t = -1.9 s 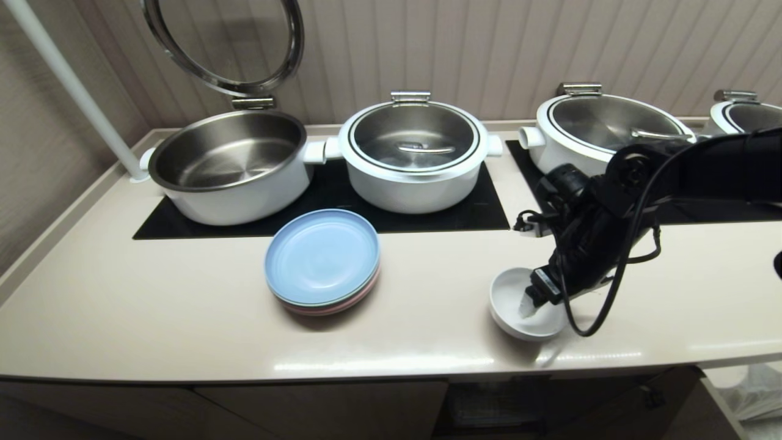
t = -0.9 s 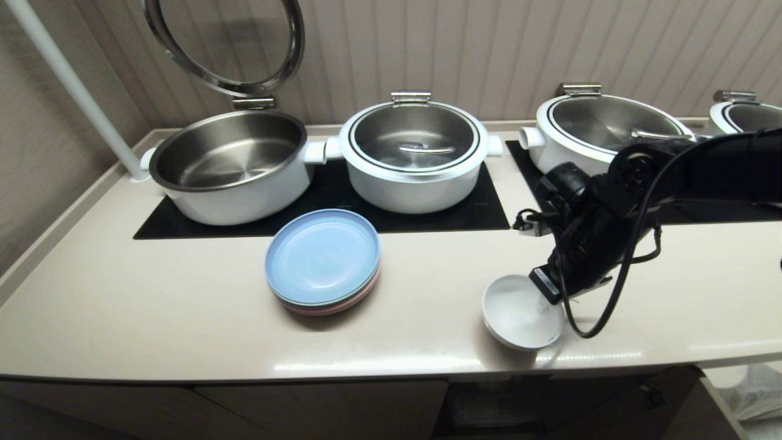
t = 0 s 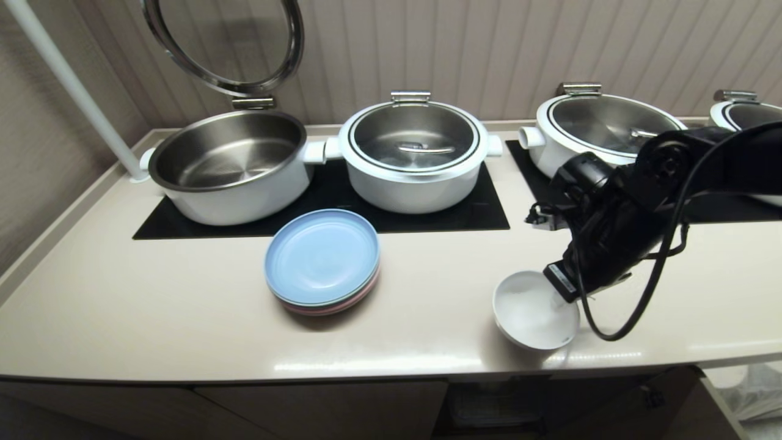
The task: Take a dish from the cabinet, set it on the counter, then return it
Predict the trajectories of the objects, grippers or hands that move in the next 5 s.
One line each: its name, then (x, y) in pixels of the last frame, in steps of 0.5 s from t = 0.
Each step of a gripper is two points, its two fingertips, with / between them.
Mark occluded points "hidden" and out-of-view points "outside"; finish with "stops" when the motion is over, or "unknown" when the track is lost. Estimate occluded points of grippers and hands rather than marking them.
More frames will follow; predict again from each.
white bowl: (535, 312) (539, 305) (576, 327) (615, 351) (655, 379) (689, 409) hidden hidden hidden hidden hidden
robot's right gripper: (556, 302)/(560, 300) (558, 295)/(561, 294) (577, 292)/(580, 291) (620, 315)/(624, 314) (675, 362)/(679, 360) (724, 407)/(727, 403) outside outside outside outside outside

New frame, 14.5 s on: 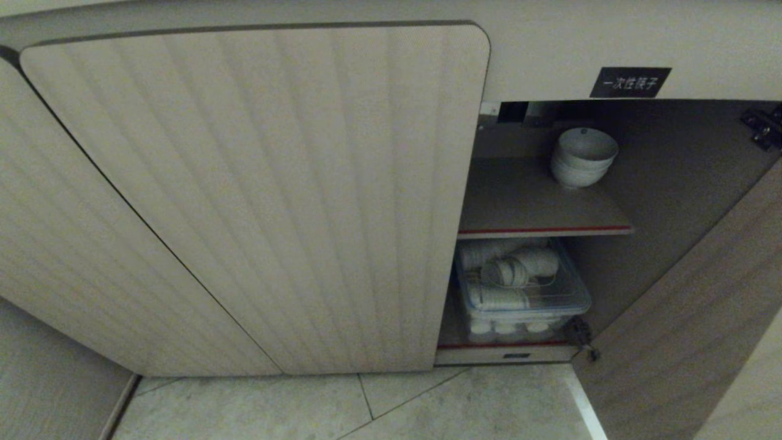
white bowl: hidden hidden hidden hidden hidden (590, 419) (577, 387) (564, 354) (558, 336) (552, 316) (548, 293)
robot's right gripper: outside outside outside outside outside (617, 434)/(622, 435) (586, 395)/(592, 397) (585, 372)/(590, 376) (583, 362)/(588, 366) (577, 339)/(582, 342) (565, 312)/(569, 316)

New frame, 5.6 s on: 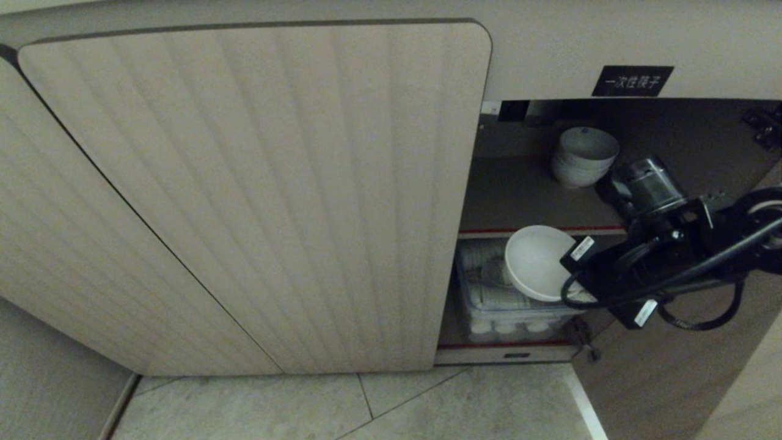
white bowl: (544, 264) (541, 253) (538, 242) (535, 233) (533, 222) (530, 218) (528, 212) (523, 210) stops
robot's right gripper: (565, 289)/(569, 292) (559, 276)/(563, 280) (555, 261)/(559, 264) (554, 260)/(557, 264) (547, 244)/(549, 248) (544, 240)/(547, 244) (543, 236)/(545, 240) (537, 234)/(539, 237) stops

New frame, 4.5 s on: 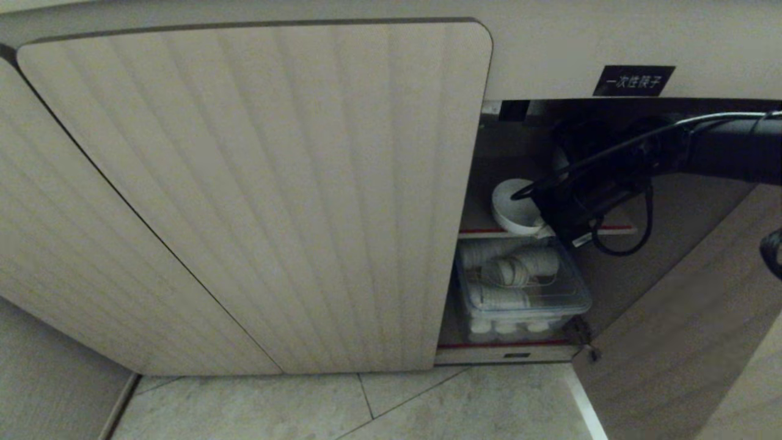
robot's right gripper: (534, 229)/(536, 232) (537, 229)/(539, 232) (539, 226)/(541, 229) (543, 223)/(545, 226) (542, 223)/(544, 226) (541, 222)/(543, 225) (537, 214)/(548, 231) (533, 205)/(554, 239) (532, 202)/(558, 242) (531, 196)/(561, 238) (535, 193)/(570, 233)

